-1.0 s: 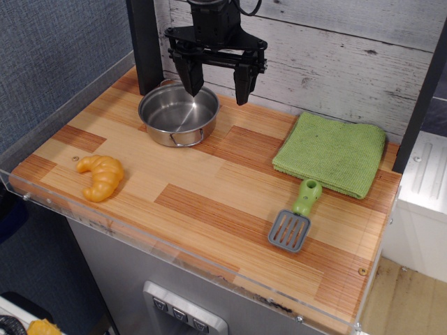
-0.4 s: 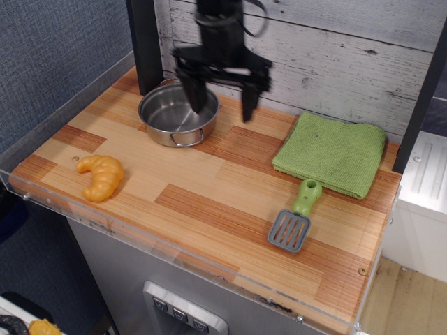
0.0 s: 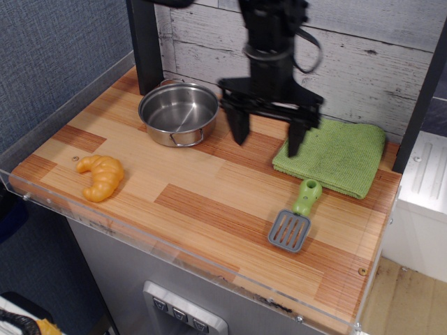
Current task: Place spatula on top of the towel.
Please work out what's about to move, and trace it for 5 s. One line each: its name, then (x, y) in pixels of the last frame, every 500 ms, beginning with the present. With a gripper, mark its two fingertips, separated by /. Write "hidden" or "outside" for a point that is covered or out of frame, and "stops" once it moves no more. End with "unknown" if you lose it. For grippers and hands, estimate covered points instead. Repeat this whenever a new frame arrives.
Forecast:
gray spatula with green handle: (296, 216) (296, 216) (295, 216) (292, 214) (288, 213) (280, 189) (299, 145) (316, 137) (318, 149) stops
black robot gripper: (240, 145)/(292, 156) (258, 188)/(311, 204) (266, 204)/(317, 223) (274, 207)/(311, 221) (281, 210)/(305, 219) (273, 186)/(298, 195) (291, 142)/(316, 149) (308, 134)/(333, 141) (310, 149)/(334, 156) (304, 146)/(333, 154) (288, 144)/(332, 156)

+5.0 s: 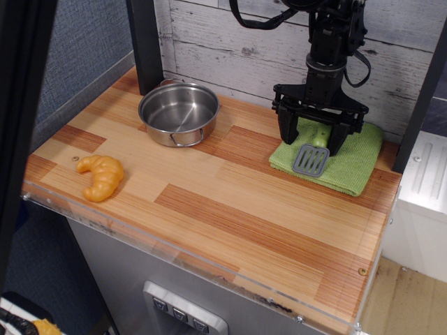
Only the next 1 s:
black robot gripper: (288, 144)/(332, 156) (291, 129)/(339, 139) (294, 96)/(346, 106)

